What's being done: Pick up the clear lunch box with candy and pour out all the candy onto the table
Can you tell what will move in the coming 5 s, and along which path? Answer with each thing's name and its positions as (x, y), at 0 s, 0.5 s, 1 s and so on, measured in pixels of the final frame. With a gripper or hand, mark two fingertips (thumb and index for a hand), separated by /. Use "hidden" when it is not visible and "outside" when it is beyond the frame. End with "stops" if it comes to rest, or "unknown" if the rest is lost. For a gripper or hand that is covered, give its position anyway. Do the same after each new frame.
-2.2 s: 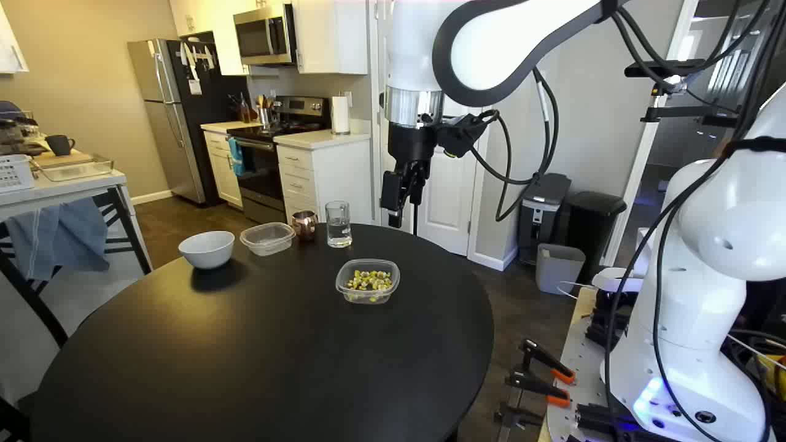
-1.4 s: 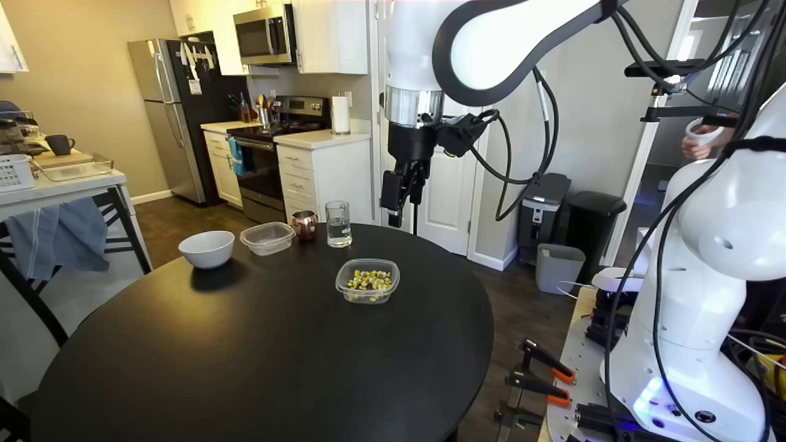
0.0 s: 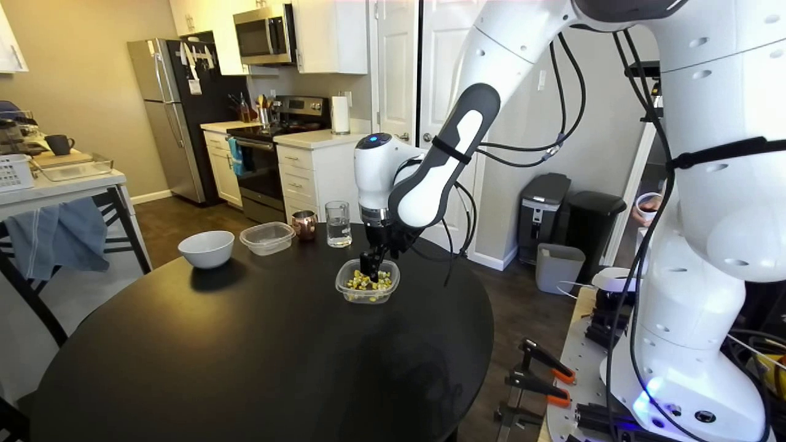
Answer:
clear plastic lunch box: (367, 281) (367, 281) (363, 279) (357, 275) (356, 275) (357, 274) (357, 274) (356, 281) (353, 292) (350, 301) (348, 307)
yellow wrapped candies: (368, 284) (368, 284) (366, 282) (362, 279) (361, 279) (362, 279) (362, 280) (360, 286) (356, 295) (353, 303) (351, 309)
gripper: (394, 258)/(375, 279) (389, 272)/(372, 296) (393, 280)/(382, 301) (370, 277)/(366, 286) (367, 274)/(362, 286) (374, 248)/(367, 273) (374, 254)/(360, 278) (377, 264)/(358, 285) (365, 287)/(344, 307) (373, 299)/(353, 320) (383, 297)/(363, 317)

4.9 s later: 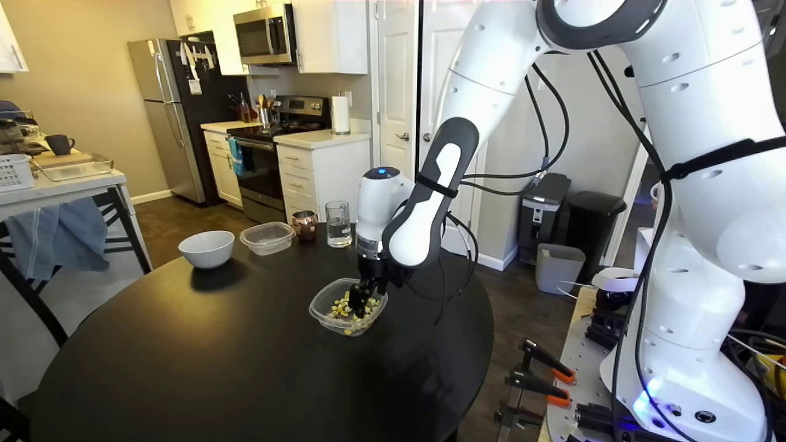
clear plastic lunch box: (348, 307) (348, 307) (348, 307) (348, 307) (348, 307) (348, 307) (349, 305) (353, 301) (347, 282) (319, 244) (284, 211)
yellow wrapped candies: (351, 309) (352, 309) (352, 309) (352, 309) (352, 309) (352, 309) (354, 309) (358, 307) (351, 289) (323, 254) (289, 228)
human hand: outside outside (655, 200)/(642, 210) (652, 210)/(640, 217) outside (653, 216)/(641, 226) outside (647, 196)/(636, 208) (645, 168)/(635, 180) (650, 162)/(639, 170) (638, 173)/(627, 181)
gripper: (380, 295)/(360, 316) (389, 296)/(371, 317) (375, 267)/(357, 287) (352, 265)/(331, 286) (337, 288)/(313, 309) (350, 305)/(326, 327) (350, 319)/(336, 334) (348, 321)/(344, 325) (330, 293)/(328, 293) (292, 234)/(290, 234) (258, 195)/(257, 194)

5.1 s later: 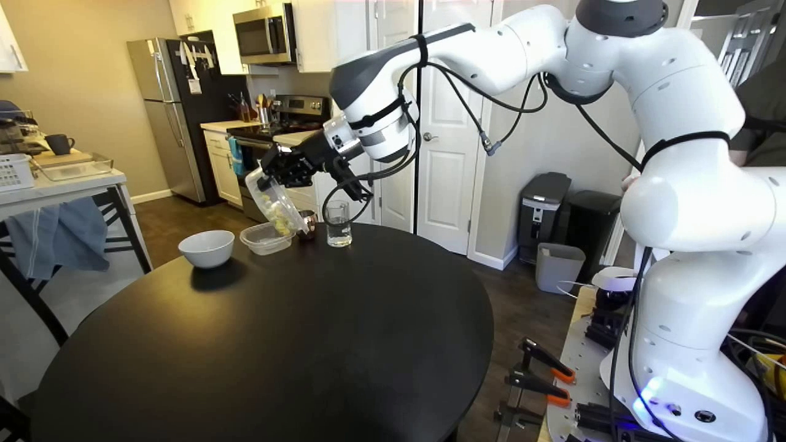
clear plastic lunch box: (275, 203) (287, 231) (293, 256) (290, 247) (286, 234) (285, 228) (283, 219) (275, 197) (268, 165) (269, 139) (266, 171)
yellow wrapped candies: (280, 221) (292, 250) (297, 274) (294, 267) (301, 265) (321, 285) (333, 298) (335, 298) (336, 297) (337, 297) (338, 304)
gripper: (259, 187)/(257, 186) (274, 212)/(273, 211) (283, 240)/(282, 239) (283, 235)/(282, 234) (278, 213)/(277, 212) (281, 214)/(280, 213) (280, 210)/(280, 209) (274, 192)/(274, 191) (269, 165)/(268, 164) (273, 101)/(273, 100) (270, 160)/(270, 159)

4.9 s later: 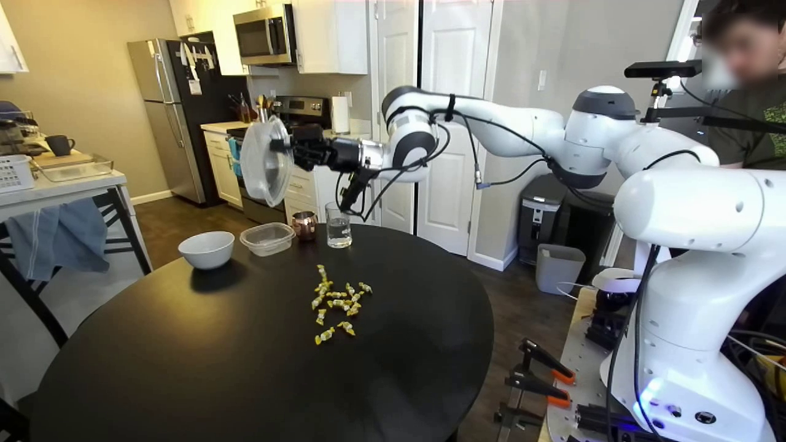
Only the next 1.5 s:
clear plastic lunch box: (267, 161) (263, 230) (264, 236) (274, 254)
gripper: (271, 144)/(271, 142) (264, 214)/(264, 213) (260, 226)/(259, 225) (265, 250)/(264, 249)

